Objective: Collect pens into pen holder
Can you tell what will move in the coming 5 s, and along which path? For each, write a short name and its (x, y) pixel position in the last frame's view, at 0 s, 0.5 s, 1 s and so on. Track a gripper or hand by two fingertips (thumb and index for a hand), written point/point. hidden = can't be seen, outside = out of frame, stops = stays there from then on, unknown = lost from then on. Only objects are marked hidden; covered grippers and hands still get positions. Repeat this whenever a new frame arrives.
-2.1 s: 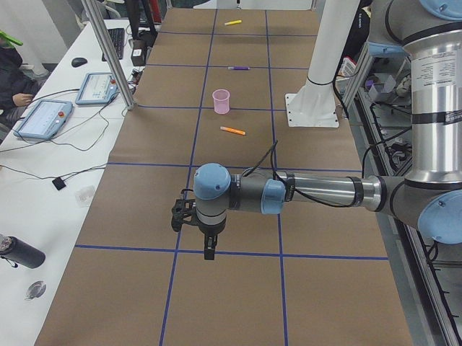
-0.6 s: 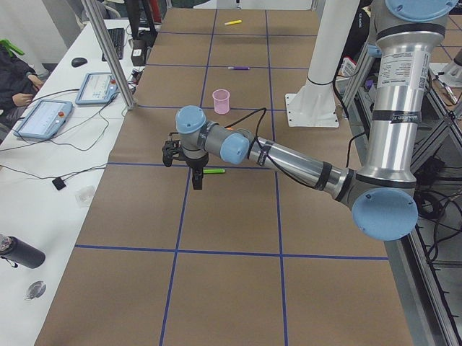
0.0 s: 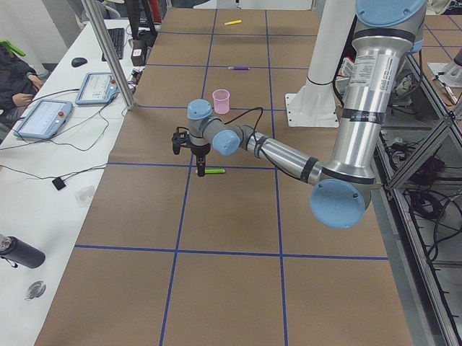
green pen: (211, 171) (211, 171) (211, 171) (211, 171) (211, 171) (211, 171) (211, 171) (208, 159) (203, 142) (193, 114) (187, 97)
hand on the left: (32, 95)/(32, 100) (32, 95)/(32, 100) (32, 95)/(32, 100) (32, 95)/(32, 100) (34, 93)/(34, 98) (35, 90)/(36, 95) (37, 87)/(39, 91) (35, 81)/(38, 86) (31, 73)/(37, 80) (33, 79)/(38, 85) (33, 87)/(36, 92)
hand on the right: (36, 84)/(41, 86) (36, 84)/(41, 86) (36, 84)/(41, 86) (36, 84)/(41, 86) (40, 76)/(46, 78) (47, 65)/(52, 68) (53, 54)/(59, 57) (53, 55)/(59, 58) (50, 63)/(56, 65) (48, 65)/(53, 68) (46, 68)/(51, 71)
robot's left gripper: (201, 176)/(201, 159) (195, 174)/(196, 158) (198, 176)/(199, 162) (200, 176)/(201, 166) (201, 175)/(202, 168) (202, 175)/(203, 168) (203, 175)/(203, 170) (202, 172)/(202, 169) (196, 148)/(197, 145) (184, 113)/(185, 110) (177, 92)/(178, 89)
robot's right gripper: (238, 4)/outside (238, 5)/(240, 0) (238, 5)/(240, 0) (238, 5)/(240, 0) (238, 5)/(240, 0) (238, 5)/(240, 0) (238, 5)/(240, 1) (238, 5)/(240, 1) (237, 5)/(238, 0) (236, 10)/(237, 5) (236, 17)/(235, 11)

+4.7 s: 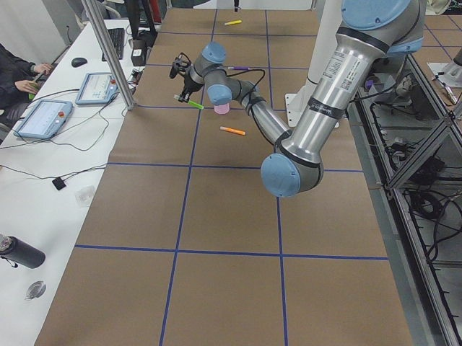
green pen: (189, 102) (186, 95) (184, 90) (184, 91) (184, 91) (183, 92) (183, 92) (184, 88) (184, 85) (196, 86) (209, 86)
yellow pen: (233, 22) (233, 22) (233, 22) (233, 22) (233, 22) (233, 22) (233, 22) (230, 22) (228, 22) (221, 16) (214, 10)
hand on the left: (35, 83)/(38, 89) (32, 89)/(35, 94) (31, 93)/(33, 98) stops
hand on the right: (47, 65)/(52, 68) (46, 70)/(51, 73) (44, 74)/(49, 77) (43, 75)/(49, 78) (43, 76)/(48, 79) (40, 79)/(45, 82) (37, 82)/(41, 86) (37, 82)/(41, 86) (37, 82)/(41, 86) (39, 80)/(44, 83) (41, 78)/(46, 81)
robot's left gripper: (180, 101)/(181, 98) (177, 90)/(178, 87) (175, 89)/(176, 87) (175, 90)/(176, 87) (175, 91)/(176, 88) (174, 91)/(176, 88) (174, 91)/(176, 88) (174, 91)/(176, 88) (176, 83)/(177, 80) (199, 80)/(200, 77) (208, 82)/(210, 79)
robot's right gripper: (236, 13)/(236, 8) (235, 18)/(234, 13) (231, 22)/(229, 17) (232, 25)/(229, 20) (232, 26)/(231, 23) (232, 26)/(231, 24) (233, 26)/(232, 24) (232, 26)/(232, 25) (227, 24)/(226, 24) (216, 16)/(216, 16) (210, 11)/(209, 10)

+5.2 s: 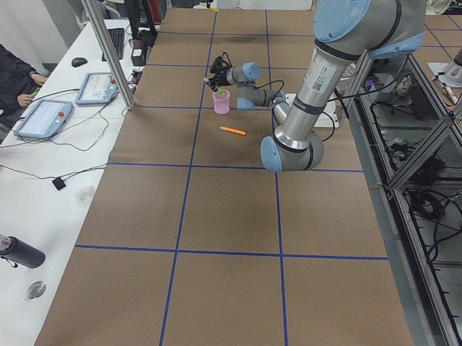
green pen: (214, 86) (217, 92) (220, 97) (220, 99) (221, 100) hidden hidden hidden hidden hidden hidden
yellow pen: (210, 7) (206, 4) (201, 2) (197, 7) (195, 14) (199, 33) (203, 42) (207, 50) (209, 52) stops
robot's left gripper: (208, 84)/(209, 82) (209, 89)/(210, 87) (210, 85)/(214, 77) (208, 88)/(213, 74) (206, 97)/(210, 84) (209, 116)/(213, 104) (218, 126)/(222, 114) (223, 130)/(228, 120) (225, 132)/(228, 123) (226, 133)/(229, 125) (226, 134)/(229, 127)
robot's right gripper: (208, 10)/(208, 9) (205, 8)/(205, 7) (198, 2)/(197, 2) (194, 2)/(194, 2) (193, 17)/(192, 17) (197, 35)/(196, 34) (203, 46)/(202, 45) (206, 52)/(205, 51) (207, 53)/(206, 53) (209, 56)/(208, 56) (210, 58)/(208, 57)

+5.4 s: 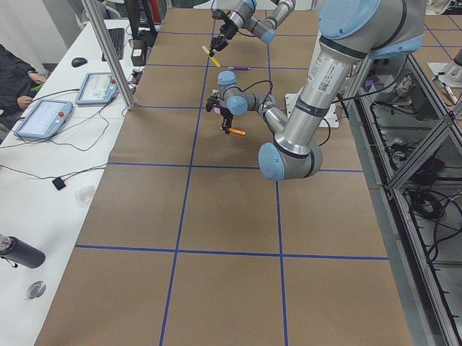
orange pen: (232, 130) (232, 128) (230, 126) (211, 120) (203, 123) (196, 127) (196, 126) (188, 107) (196, 95) (206, 86) (210, 85)
yellow pen: (211, 56) (211, 56) (211, 57) (211, 63) (215, 75) (218, 86) hidden hidden hidden (222, 102) (222, 102)
hand on the left: (31, 97)/(32, 101) (31, 95)/(33, 99) (30, 94)/(33, 97) (30, 91)/(33, 95) (31, 92)/(34, 96) (31, 92)/(34, 96) (31, 93)/(34, 97) (32, 94)/(33, 98) (32, 94)/(33, 98) (30, 93)/(32, 97) (19, 85)/(23, 90)
robot's left gripper: (227, 134)/(230, 128) (228, 133)/(230, 129) (227, 128)/(228, 126) (205, 122)/(206, 120) (192, 127)/(193, 124) (191, 129)/(192, 126) (191, 128)/(192, 125) (184, 108)/(185, 105) (187, 87)/(188, 84) (202, 87)/(204, 84) (205, 84)/(207, 81)
robot's right gripper: (210, 58)/(208, 57) (210, 58)/(208, 57) (210, 58)/(209, 58) (210, 65)/(208, 64) (213, 79)/(211, 78) (216, 87)/(215, 86) (221, 91)/(217, 88) (224, 84)/(220, 79) (221, 69)/(222, 61) (225, 65)/(226, 56) (226, 68)/(227, 59)

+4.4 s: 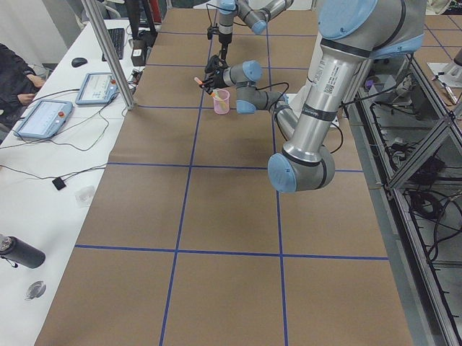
orange pen: (205, 86) (210, 85) (212, 84) (212, 85) (212, 86) (212, 87) (213, 87) (215, 86) (217, 84) (219, 87) (220, 94)
hand on the left: (32, 94)/(33, 98) (21, 88)/(25, 93) (11, 67)/(15, 71) (9, 62)/(14, 67) stops
hand on the right: (40, 79)/(44, 82) (34, 74)/(40, 78) (23, 73)/(29, 78) (19, 73)/(24, 79) stops
robot's left gripper: (201, 87)/(202, 84) (205, 84)/(206, 82) (208, 83)/(209, 81) (208, 84)/(209, 82) (208, 85)/(209, 83) (208, 86)/(209, 83) (208, 86)/(209, 84) (208, 86)/(209, 83) (212, 81)/(214, 78) (213, 83)/(215, 81) (212, 89)/(213, 87)
robot's right gripper: (224, 65)/(225, 56) (226, 68)/(227, 59) (228, 70)/(229, 62) (232, 71)/(233, 63) (233, 72)/(234, 65) (234, 72)/(235, 67) (235, 72)/(236, 68) (237, 71)/(237, 70) (232, 67)/(232, 65) (224, 59)/(224, 58) (221, 56)/(221, 55)

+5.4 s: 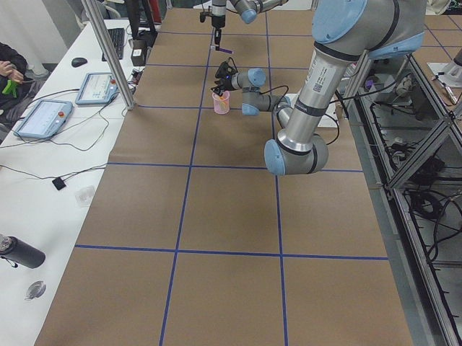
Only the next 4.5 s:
purple pen: (222, 50) (214, 44) (213, 53) (215, 66) (217, 77) (219, 86) (221, 92) (221, 98) stops
hand on the left: (9, 63)/(14, 67) (10, 63)/(15, 68) (12, 66)/(18, 71) (18, 72)/(24, 77) (28, 81)/(33, 85) (23, 61)/(29, 65) (14, 40)/(20, 44) (11, 38)/(17, 42) stops
hand on the right: (17, 74)/(22, 80) (18, 75)/(23, 80) (20, 75)/(24, 80) (24, 77)/(28, 82) (32, 81)/(36, 86) (33, 85)/(37, 89) stops
robot's left gripper: (212, 89)/(214, 85) (208, 89)/(216, 76) (188, 111)/(193, 95) (177, 123)/(181, 106) (175, 131)/(179, 113) (174, 133)/(179, 116) (174, 133)/(179, 116) (166, 140)/(173, 122) (149, 176)/(162, 159) (159, 241)/(173, 221)
robot's right gripper: (218, 52)/(218, 51) (209, 44)/(209, 43) (209, 50)/(208, 50) (214, 70)/(213, 69) (215, 79)/(214, 78) (215, 85)/(214, 84) (218, 89)/(216, 85) (220, 78)/(215, 72) (216, 52)/(216, 45) (215, 41)/(217, 32)

